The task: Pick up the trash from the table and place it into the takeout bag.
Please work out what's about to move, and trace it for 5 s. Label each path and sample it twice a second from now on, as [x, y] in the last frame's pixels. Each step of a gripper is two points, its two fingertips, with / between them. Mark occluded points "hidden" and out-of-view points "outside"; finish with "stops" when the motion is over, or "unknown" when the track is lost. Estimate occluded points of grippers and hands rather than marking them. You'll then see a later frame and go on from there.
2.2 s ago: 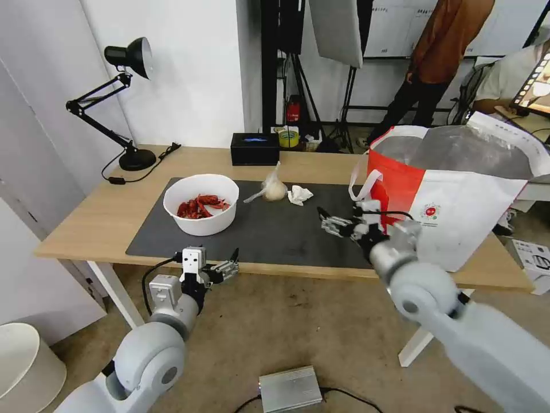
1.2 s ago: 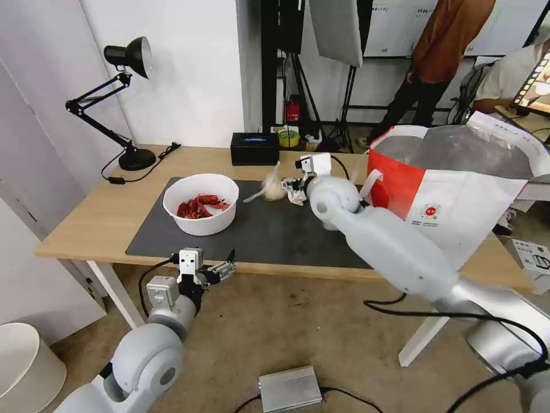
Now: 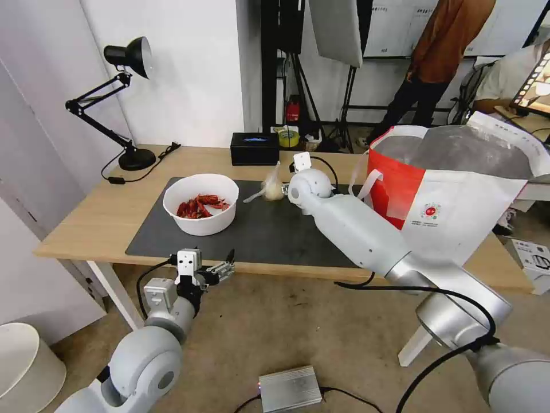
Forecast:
crumpled white tissue: hidden hidden hidden hidden hidden hidden hidden [331, 111] [371, 121] [411, 132] [423, 137]
robot's left gripper: [195, 249]/[234, 251] [196, 250]/[234, 251] [196, 251]/[235, 252] [196, 250]/[235, 252] [196, 249]/[235, 251] [196, 249]/[234, 251] [195, 250]/[234, 252] [187, 256]/[226, 256] [174, 259]/[215, 257] [180, 258]/[221, 258] [187, 256]/[228, 256]
robot's right gripper: [318, 181]/[289, 187] [319, 188]/[290, 193] [318, 193]/[290, 198] [310, 197]/[296, 199] [306, 198]/[304, 198] [299, 185]/[298, 185] [306, 145]/[305, 145] [333, 122]/[333, 122] [375, 121]/[375, 121] [419, 135]/[418, 135] [431, 152]/[424, 151]

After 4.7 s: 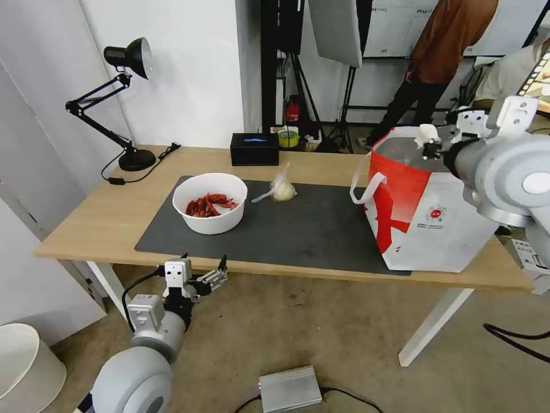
robot's left gripper: [186, 256]/[226, 257] [188, 255]/[228, 256] [189, 253]/[229, 254] [188, 255]/[229, 256] [187, 255]/[228, 256] [184, 253]/[224, 253] [180, 253]/[221, 252] [181, 259]/[221, 260] [182, 267]/[222, 269] [181, 266]/[221, 268] [190, 261]/[229, 264]
robot's right gripper: [429, 146]/[429, 146] [435, 152]/[420, 149] [448, 154]/[408, 147] [456, 153]/[409, 145] [424, 121]/[380, 114] [393, 155]/[349, 163] [382, 214]/[340, 222] [383, 263]/[342, 270] [380, 276]/[339, 283] [376, 273]/[335, 279] [355, 233]/[319, 240]

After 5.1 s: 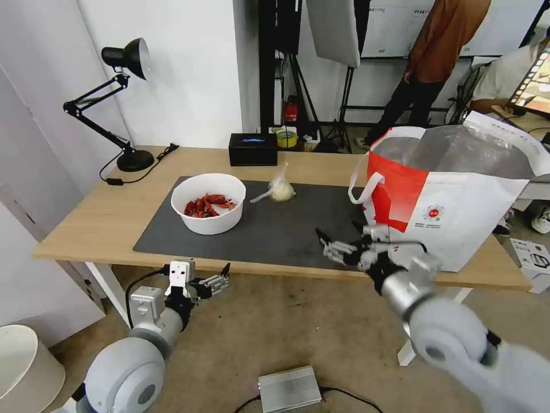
small plastic bag of food scraps: [281, 188] [281, 188] [281, 188] [281, 188] [281, 188] [281, 188] [280, 185] [301, 166] [335, 135] [375, 113] [422, 122]
robot's right gripper: [352, 223]/[317, 231] [330, 193]/[298, 200] [315, 181]/[284, 185] [306, 172]/[276, 175] [298, 178]/[270, 181] [298, 187]/[271, 191] [291, 191]/[275, 193] [285, 169]/[282, 170] [313, 144]/[310, 145] [385, 117]/[382, 117] [432, 146]/[429, 146]

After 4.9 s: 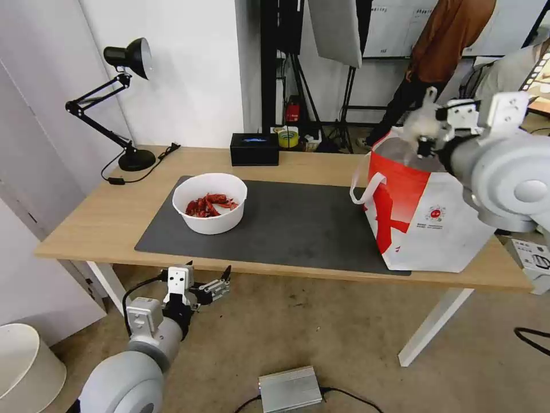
robot's left gripper: [190, 264]/[231, 268] [192, 265]/[232, 269] [191, 265]/[231, 269] [190, 264]/[231, 268] [185, 264]/[226, 267] [179, 265]/[221, 267] [171, 266]/[213, 267] [169, 266]/[212, 266] [167, 265]/[210, 266] [168, 264]/[210, 265] [157, 248]/[199, 246]
robot's right gripper: [427, 140]/[424, 140] [439, 153]/[431, 153] [451, 155]/[415, 152] [464, 136]/[413, 134] [410, 112]/[362, 120] [380, 180]/[338, 190] [381, 241]/[340, 249] [387, 264]/[345, 269] [386, 265]/[345, 270] [386, 273]/[345, 278] [386, 273]/[345, 278]

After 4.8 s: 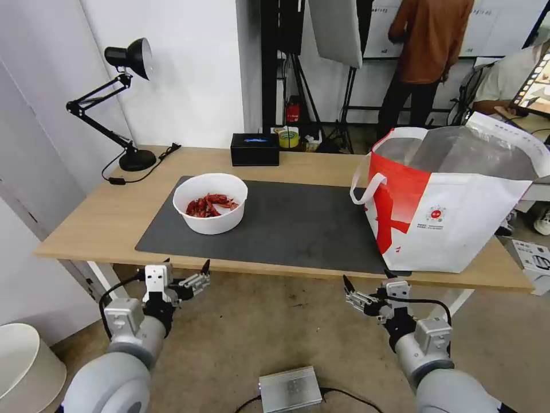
white bowl with crayfish shells: [211, 203] [211, 203] [211, 203] [211, 203] [211, 203] [211, 204] [212, 208] [220, 202] [244, 176] [273, 153] [311, 141]
robot's left gripper: [166, 260]/[208, 259] [145, 229]/[183, 220] [142, 210]/[176, 197] [150, 202]/[183, 191] [162, 207]/[193, 200] [172, 206]/[187, 204] [178, 205]/[179, 204] [185, 194]/[185, 194] [204, 162]/[204, 162] [230, 128]/[231, 128] [278, 119]/[278, 119]

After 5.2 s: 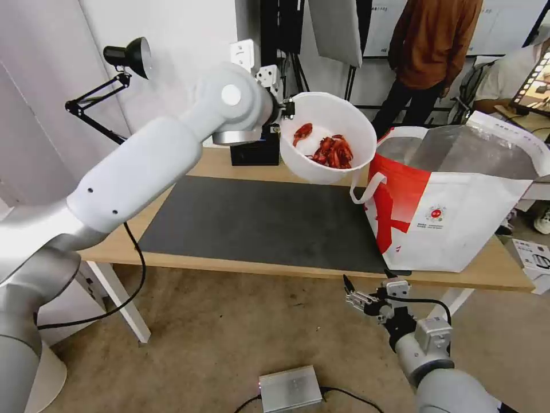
white bowl with crayfish shells: [327, 138] [335, 120] [360, 111] [395, 107] [421, 107] [416, 119] [412, 131] [406, 140] [404, 165] [407, 172] [407, 172]
robot's left gripper: [288, 113]/[288, 113] [294, 99]/[294, 99] [311, 70]/[311, 70] [352, 60]/[352, 59] [380, 80]/[380, 80] [369, 104]/[369, 104] [371, 111]/[372, 111] [380, 107]/[385, 108] [371, 103]/[402, 107] [364, 102]/[410, 107] [306, 120]/[348, 126]

